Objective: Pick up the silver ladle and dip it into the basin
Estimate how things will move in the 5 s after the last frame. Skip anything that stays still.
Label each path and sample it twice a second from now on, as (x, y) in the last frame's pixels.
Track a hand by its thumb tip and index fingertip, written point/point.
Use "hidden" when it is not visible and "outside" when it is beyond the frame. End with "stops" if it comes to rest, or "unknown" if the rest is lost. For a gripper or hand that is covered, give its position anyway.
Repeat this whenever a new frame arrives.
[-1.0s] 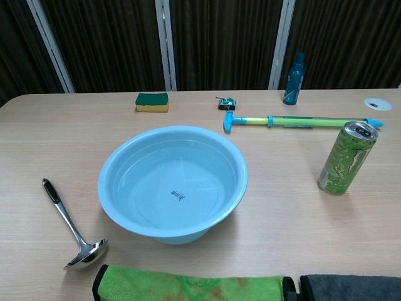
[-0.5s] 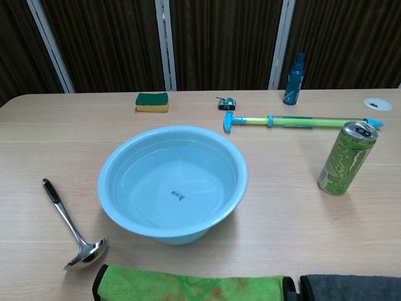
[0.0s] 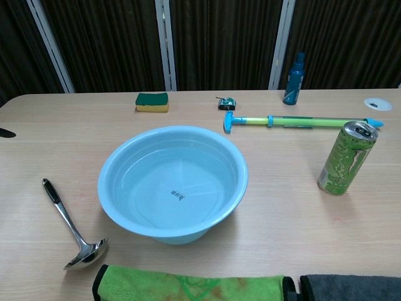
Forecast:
silver ladle with black handle: (76, 233) (76, 233) (76, 233) (75, 233) (79, 227) (79, 226) (73, 229) (77, 236) (100, 202) (118, 177) (157, 178)
robot hand with orange fingertips: (0, 191)/(0, 171) (27, 206)/(41, 188) (50, 216)/(63, 199) (58, 219)/(66, 207) (61, 218)/(65, 209) (54, 218)/(56, 212) (35, 211)/(37, 203) (28, 211)/(30, 203) (57, 183)/(58, 176) (80, 161)/(81, 155) (123, 164)/(123, 159)

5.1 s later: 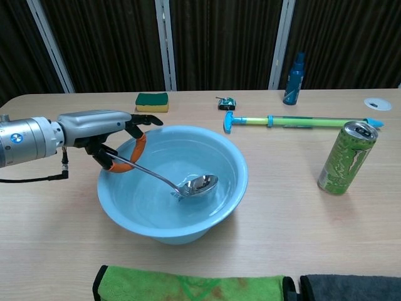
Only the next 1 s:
silver ladle with black handle: (166, 179) (165, 176) (144, 159)
robot hand with orange fingertips: (133, 166)/(133, 161) (132, 161)/(131, 156) (110, 141)/(110, 136)

